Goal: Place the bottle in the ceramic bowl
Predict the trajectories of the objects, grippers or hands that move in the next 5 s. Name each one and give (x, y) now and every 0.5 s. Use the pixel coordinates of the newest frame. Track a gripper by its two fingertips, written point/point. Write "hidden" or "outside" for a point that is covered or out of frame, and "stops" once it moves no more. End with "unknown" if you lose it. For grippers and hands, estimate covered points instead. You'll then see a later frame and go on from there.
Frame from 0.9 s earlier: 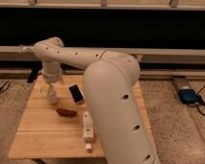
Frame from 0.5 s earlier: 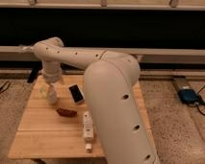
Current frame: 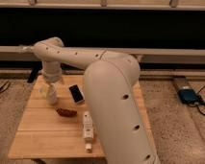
robot's right gripper: (61, 87)/(46, 101) (61, 87)/(46, 101) (61, 87)/(46, 101) (63, 88)/(47, 102) (68, 96)/(51, 110) (76, 107)/(56, 119) (84, 118)/(63, 128) (91, 124)/(70, 132) (92, 124)/(71, 131) (94, 125)/(73, 132) (90, 128)/(77, 132)

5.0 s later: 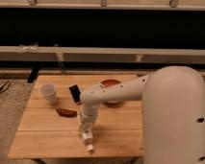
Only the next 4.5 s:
white bottle: (87, 132) (89, 126) (103, 115) (113, 104) (116, 94) (112, 92) (110, 91) (111, 94) (113, 92) (112, 92)
robot's right gripper: (90, 128)/(77, 132) (86, 124)/(84, 125) (100, 112)/(98, 112) (110, 102)/(109, 103) (113, 93)/(112, 93) (111, 91)/(109, 92) (112, 88)/(99, 92) (117, 88)/(99, 94) (119, 91)/(101, 97) (120, 92)/(101, 97)

